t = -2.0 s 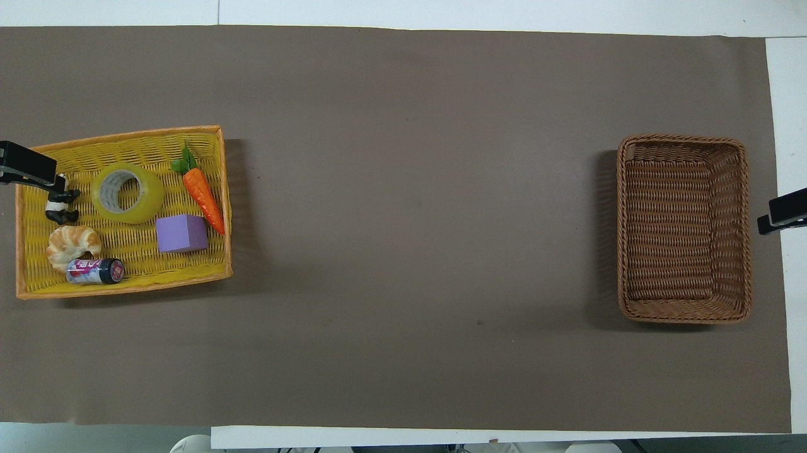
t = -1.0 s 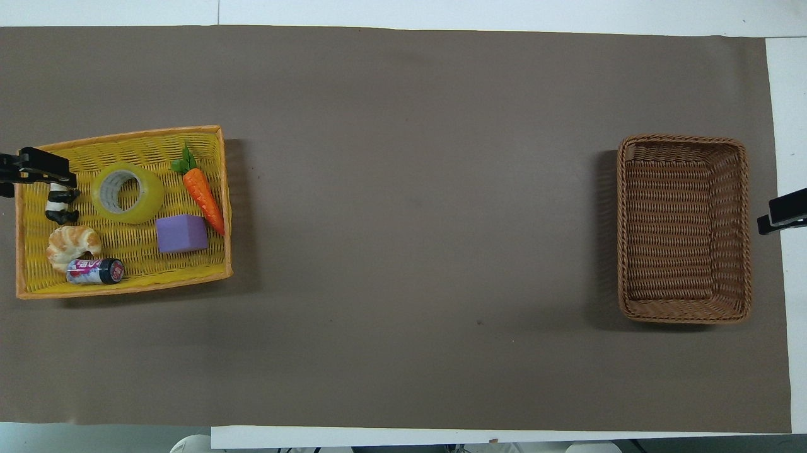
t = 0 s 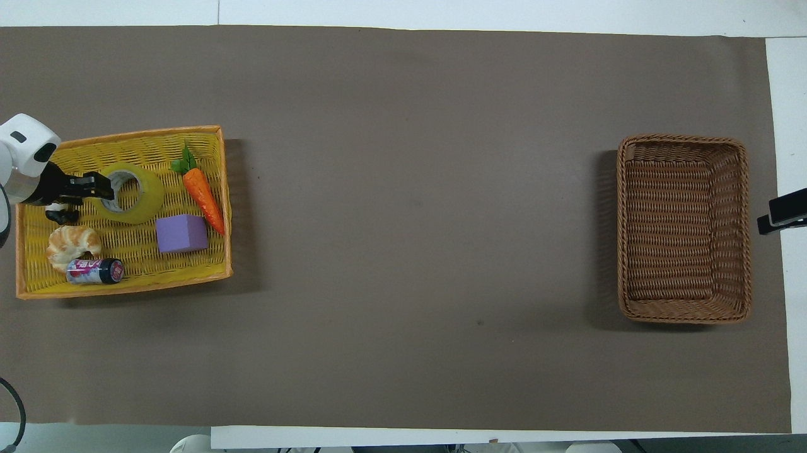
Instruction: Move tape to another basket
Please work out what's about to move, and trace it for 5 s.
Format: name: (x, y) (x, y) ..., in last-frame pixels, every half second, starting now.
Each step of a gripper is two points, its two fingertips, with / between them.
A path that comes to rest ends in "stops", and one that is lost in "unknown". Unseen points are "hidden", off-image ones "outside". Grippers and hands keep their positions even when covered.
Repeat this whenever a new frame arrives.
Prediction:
yellow tape roll: (127, 194) (127, 194) (124, 185) (169, 159) (311, 154) (338, 150) stops
robot's left gripper: (107, 193)/(76, 198) (119, 196)/(98, 200) (112, 193)/(102, 195) (145, 147)/(134, 150) (302, 171)/(291, 176) (320, 163)/(309, 168) stops
robot's right gripper: outside/(764, 227) outside/(764, 227) outside/(764, 227) outside/(764, 227) outside/(764, 227) outside/(750, 227) (649, 173)/(620, 159) (477, 134)/(455, 107) (410, 140)/(381, 116) (393, 142)/(363, 117) (383, 148)/(352, 128)

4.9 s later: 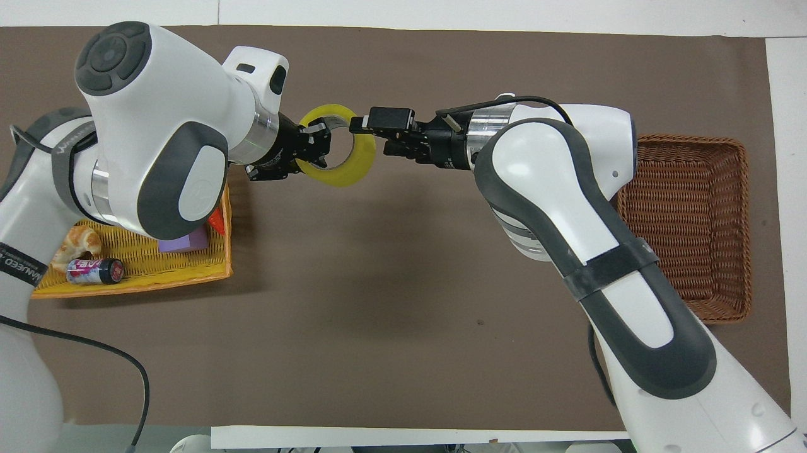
yellow tape roll: (335, 146) (335, 146) (336, 146) (338, 147) (339, 147) (354, 140) (447, 135) (615, 163) (685, 213) (673, 232) (671, 236)
robot's left gripper: (319, 161)/(309, 167) (319, 161)/(309, 167) (321, 162)/(311, 168) (322, 162)/(311, 169) (316, 141)/(271, 167) (116, 126)/(56, 151) (9, 136)/outside (10, 141)/outside (31, 160)/outside (56, 165)/outside (66, 169)/outside
robot's right gripper: (385, 146)/(354, 125) (375, 154)/(343, 135) (370, 155)/(343, 140) (364, 153)/(345, 143) (366, 154)/(348, 143) (367, 153)/(349, 142) (462, 135)/(448, 124) (668, 172)/(664, 166) (706, 223)/(704, 222) (686, 230)/(681, 230) (686, 235)/(679, 235)

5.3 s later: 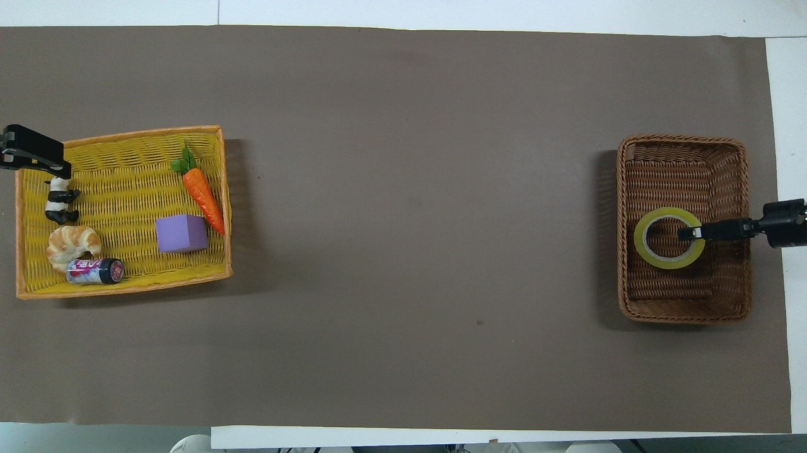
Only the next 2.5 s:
robot's right gripper: (687, 234)/(677, 234) (705, 228)/(689, 231) (757, 197)/(724, 211) outside/(756, 207) outside outside/(795, 204)

